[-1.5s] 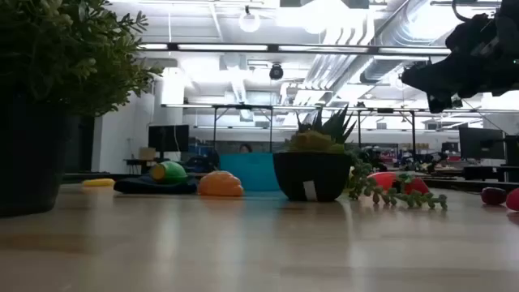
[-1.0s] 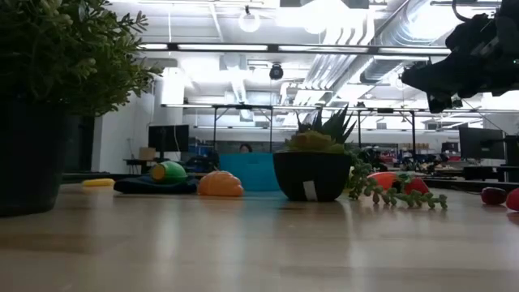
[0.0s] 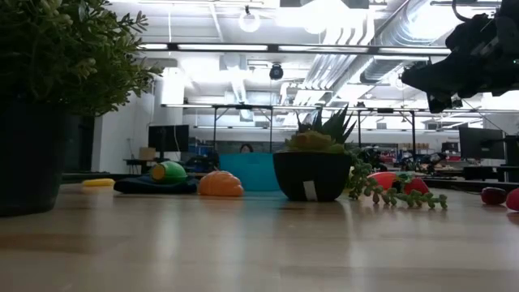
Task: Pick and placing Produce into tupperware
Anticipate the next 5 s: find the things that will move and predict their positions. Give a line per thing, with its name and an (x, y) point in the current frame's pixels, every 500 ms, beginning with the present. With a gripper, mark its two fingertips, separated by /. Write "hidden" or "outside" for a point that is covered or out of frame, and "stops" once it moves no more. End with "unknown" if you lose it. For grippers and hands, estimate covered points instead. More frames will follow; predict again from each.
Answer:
robot's right gripper: (401, 83)/(401, 83) (401, 83)/(401, 83) (401, 83)/(401, 83) (401, 83)/(401, 83) (401, 83)/(401, 83) (401, 83)/(401, 83) (399, 84)/(399, 84) (394, 76)/(394, 76) (396, 45)/(396, 45) (382, 55)/(382, 55) (398, 96)/(398, 96)

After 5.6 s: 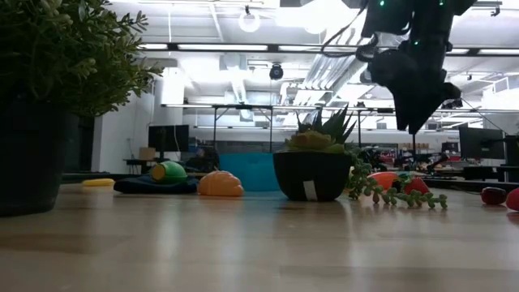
robot's right gripper: (403, 132)/(413, 135) (407, 163)/(417, 163) (411, 178)/(425, 176) (408, 183)/(422, 182) (410, 183)/(422, 182) (419, 183)/(427, 182) (426, 183)/(423, 182) (430, 183)/(416, 181) (438, 191)/(420, 187) (429, 191)/(414, 187) (428, 191)/(418, 188)

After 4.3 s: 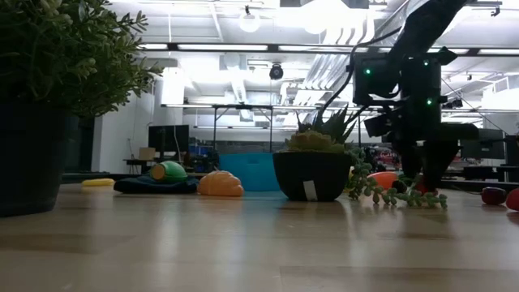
red toy strawberry: (423, 188) (419, 188) (416, 187) (404, 182) hidden (306, 97) (291, 79) (277, 75) (268, 99) (267, 122) hidden
robot's right gripper: (429, 191)/(413, 187) (428, 191)/(416, 188) (427, 190)/(419, 189) (412, 186)/(407, 186) (358, 151)/(357, 153) (318, 114)/(320, 117) (285, 77)/(290, 82) (278, 72)/(284, 76) (262, 101)/(268, 104) (265, 130)/(272, 133) (270, 157)/(278, 159)

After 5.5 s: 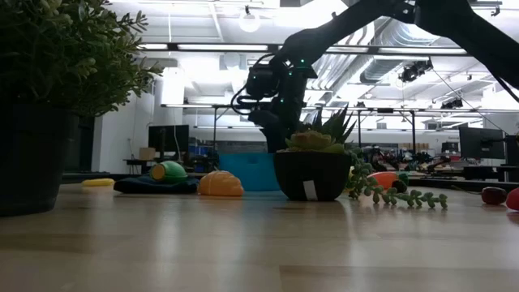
robot's right gripper: (273, 165)/(281, 167) (273, 165)/(281, 167) (272, 164)/(282, 167) (273, 164)/(284, 167) (272, 164)/(284, 167) (273, 164)/(285, 167) (268, 162)/(280, 166) (267, 162)/(279, 166) (262, 159)/(275, 163) (251, 124)/(262, 130) (258, 100)/(268, 107)

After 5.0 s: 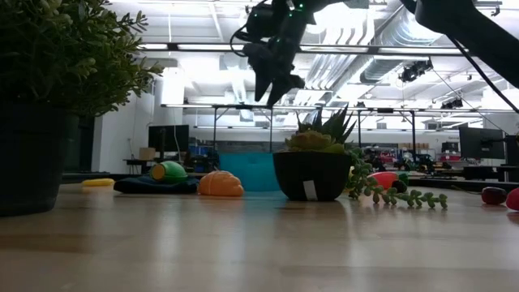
robot's left gripper: (120, 51)/(114, 30) (120, 51)/(114, 30) (120, 51)/(114, 30) (120, 51)/(114, 30) (120, 51)/(114, 30) (120, 51)/(114, 30) (120, 51)/(114, 30) (128, 54)/(124, 35) (134, 58)/(131, 40) stops
robot's right gripper: (258, 100)/(268, 107) (257, 92)/(267, 98) (265, 67)/(275, 74) (274, 61)/(283, 68) (289, 28)/(297, 37) (301, 35)/(309, 43) (348, 49)/(358, 59) (382, 63)/(393, 72) (385, 77)/(396, 83) (379, 95)/(390, 98) (379, 107)/(388, 109)

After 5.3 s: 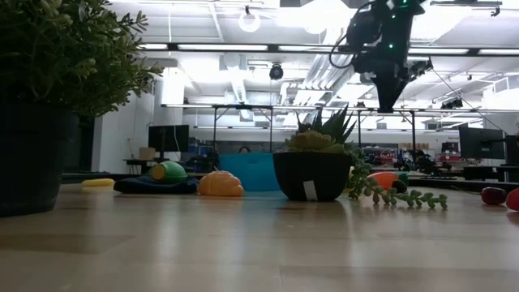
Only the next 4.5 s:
robot's right gripper: (383, 112)/(388, 112) (384, 122)/(385, 123) (382, 130)/(380, 132) (381, 144)/(379, 147) (393, 155)/(390, 159) (388, 167)/(385, 168) (381, 167)/(378, 168) (381, 167)/(378, 168) (385, 176)/(382, 176) (385, 181)/(382, 182)

